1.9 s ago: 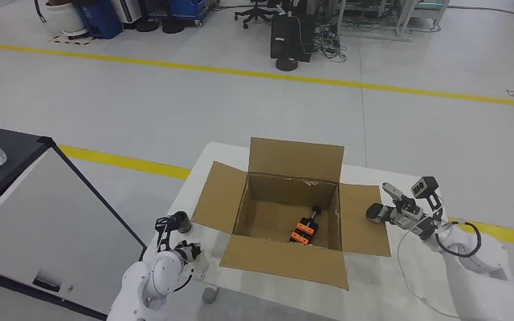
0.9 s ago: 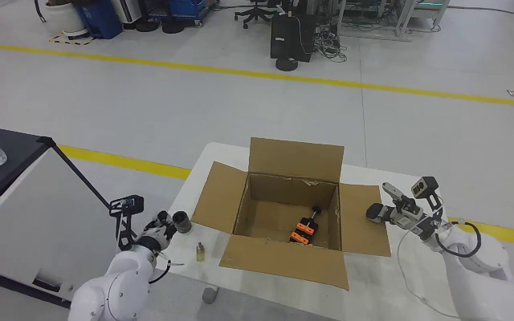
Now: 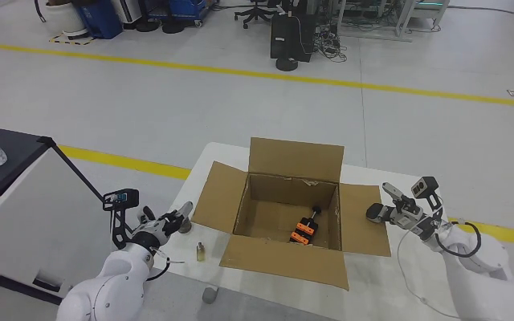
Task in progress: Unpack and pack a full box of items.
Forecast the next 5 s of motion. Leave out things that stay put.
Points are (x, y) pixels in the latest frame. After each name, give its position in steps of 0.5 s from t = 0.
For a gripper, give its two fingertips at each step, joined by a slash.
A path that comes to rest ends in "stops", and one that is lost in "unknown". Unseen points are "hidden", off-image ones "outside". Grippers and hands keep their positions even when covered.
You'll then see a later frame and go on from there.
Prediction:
left gripper: (191, 203)/(145, 207) (191, 203)/(145, 207) (190, 194)/(142, 191) (190, 185)/(138, 175) (189, 176)/(135, 159) (189, 178)/(136, 159) (192, 180)/(141, 159) stops
right gripper: (384, 185)/(369, 214) (384, 185)/(369, 214) (384, 185)/(369, 214) (384, 185)/(369, 214) (384, 185)/(369, 214) (384, 185)/(369, 214) (384, 185)/(369, 214) (383, 182)/(369, 212) (381, 177)/(369, 207) (327, 200)/(339, 210) (311, 203)/(323, 211)

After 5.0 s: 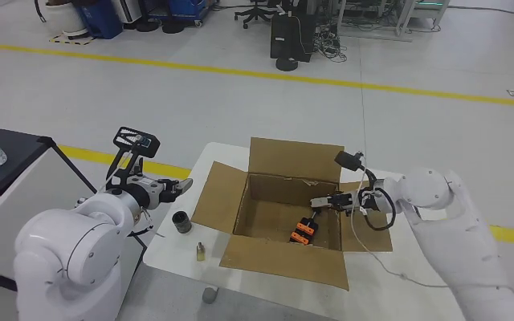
right gripper: (311, 203)/(323, 211) (311, 203)/(323, 211) (309, 204)/(320, 211) (307, 207)/(317, 211) (307, 213)/(318, 210) (306, 214)/(315, 209) (304, 218)/(312, 210) (303, 221)/(312, 213) (302, 226)/(312, 216) (302, 229)/(312, 218) (301, 231)/(312, 220)

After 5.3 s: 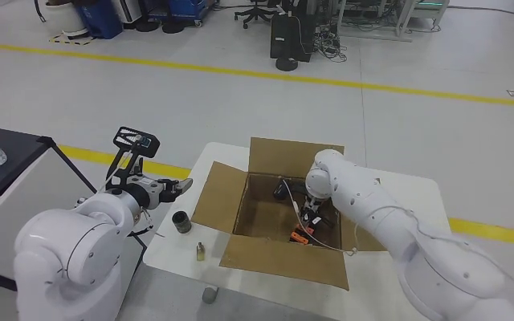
black and orange tool: (305, 230) (305, 230) (305, 228) (301, 223) stops

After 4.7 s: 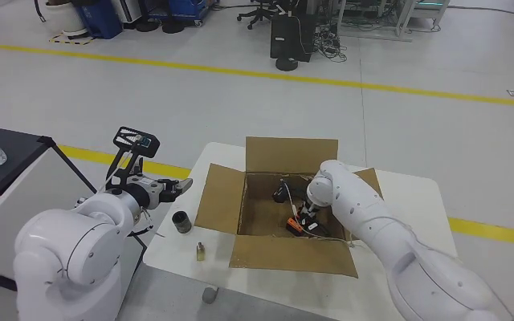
black and orange tool: (300, 221) (301, 219) (296, 216) (291, 226) (290, 228) (290, 229) (290, 234) stops
right gripper: (300, 227)/(305, 217) (301, 224)/(305, 214) (296, 221)/(301, 211) (295, 228)/(300, 219) (304, 226)/(305, 215) (303, 232)/(304, 221) (300, 242)/(303, 230) (307, 234)/(308, 221) (305, 230)/(308, 216) (310, 230)/(311, 217) (313, 233)/(313, 219)

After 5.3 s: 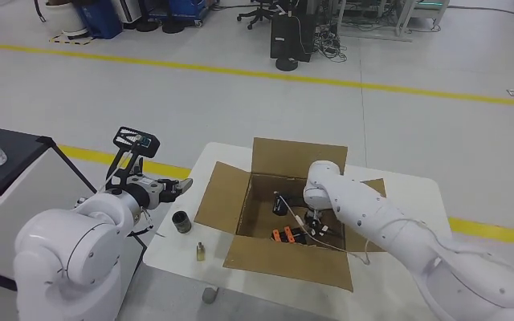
open cardboard box: (293, 217) (293, 217) (292, 225) (291, 230) stops
black and orange tool: (291, 236) (291, 236) (290, 244) (289, 249) (289, 250) (289, 250) (285, 245) (278, 238) (277, 238) (281, 243) (285, 250)
right gripper: (309, 239)/(310, 226) (303, 244)/(304, 231) (299, 252)/(300, 240) (301, 253)/(303, 240) (305, 257)/(306, 244) (304, 258)/(305, 246) (301, 254)/(302, 244) (298, 248)/(299, 238) (297, 245)/(298, 235) (300, 245)/(298, 233) (308, 245)/(295, 233)

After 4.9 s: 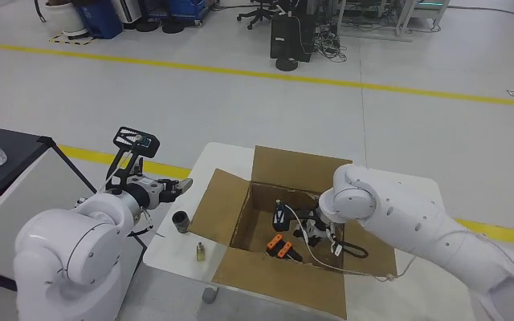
black and orange tool: (285, 250) (285, 250) (285, 250) (285, 250) (285, 250) (286, 250) (288, 245) (287, 242) (292, 236) (301, 226) (310, 216)
right gripper: (308, 245)/(295, 233) (308, 248)/(298, 234) (292, 252)/(289, 236) (278, 256)/(282, 238) (275, 256)/(282, 240) (272, 255)/(283, 241) (272, 248)/(282, 234) (271, 244)/(281, 231) (274, 236)/(284, 222) (283, 226)/(294, 213) (293, 217)/(304, 204)

